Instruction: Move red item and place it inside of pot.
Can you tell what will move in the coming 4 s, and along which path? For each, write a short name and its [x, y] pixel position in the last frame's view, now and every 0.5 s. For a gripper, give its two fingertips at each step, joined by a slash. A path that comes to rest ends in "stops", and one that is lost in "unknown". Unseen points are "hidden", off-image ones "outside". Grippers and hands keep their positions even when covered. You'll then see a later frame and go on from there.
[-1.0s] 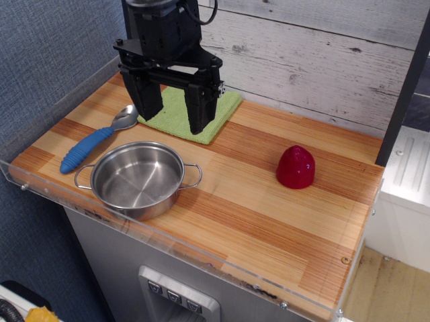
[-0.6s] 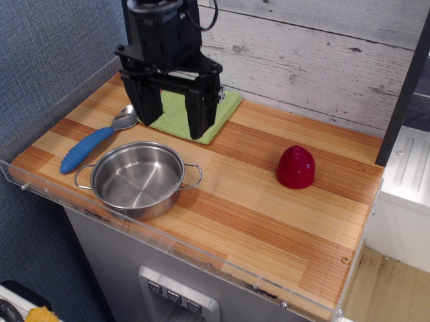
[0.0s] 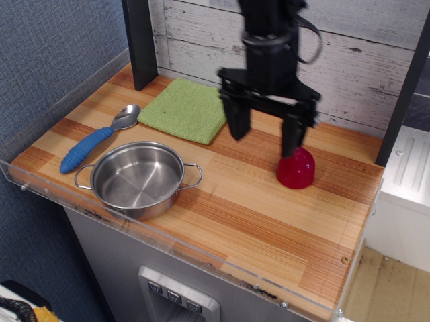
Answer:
red dome-shaped toy: [296, 168] [296, 168] [301, 170] [288, 162] [206, 103] [134, 164] [125, 190] [122, 188] [126, 190]
black robot gripper: [239, 137]/[288, 155] [262, 146]/[308, 168] [279, 167]/[325, 188] [266, 163]/[304, 181] [180, 107]/[219, 121] [109, 165]/[145, 185] [102, 190]/[136, 208] [92, 171]/[129, 189] [85, 145]/[129, 164]

